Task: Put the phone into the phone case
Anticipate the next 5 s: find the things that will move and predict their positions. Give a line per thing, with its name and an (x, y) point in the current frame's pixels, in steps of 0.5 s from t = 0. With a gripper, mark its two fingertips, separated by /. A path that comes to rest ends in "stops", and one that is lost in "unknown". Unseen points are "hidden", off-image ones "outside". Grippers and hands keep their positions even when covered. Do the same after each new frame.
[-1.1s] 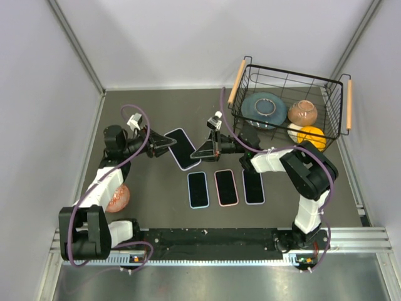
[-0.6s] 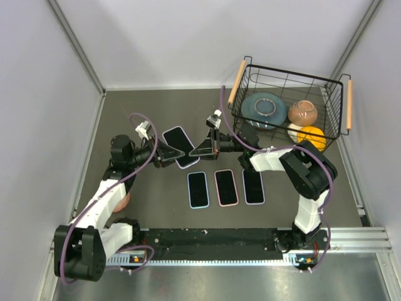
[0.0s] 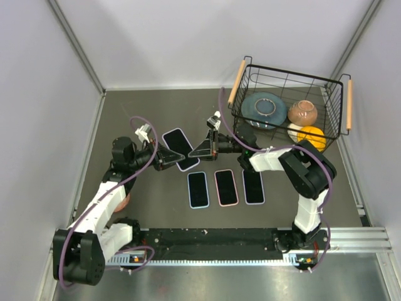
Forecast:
black phone in lavender case: (181, 150) (184, 148) (183, 150) (185, 155) (187, 160) (187, 168) (178, 184) (174, 192) stops
robot's left gripper: (184, 158)/(184, 157) (184, 156)/(185, 156) (184, 159)/(185, 159) (185, 163)/(185, 162) (182, 163)/(185, 160) (142, 151)/(161, 145) (129, 155)/(149, 148) (129, 156)/(150, 149) (131, 156)/(152, 149) (154, 155)/(169, 153) (159, 157)/(172, 158)
robot's right gripper: (188, 155)/(188, 155) (191, 155)/(191, 156) (189, 139)/(190, 141) (184, 138)/(185, 140) (184, 138)/(184, 138) (188, 154)/(188, 154) (176, 178)/(176, 178) (175, 179)/(180, 181) (176, 169)/(191, 169) (218, 157)/(236, 153) (243, 160)/(260, 159)

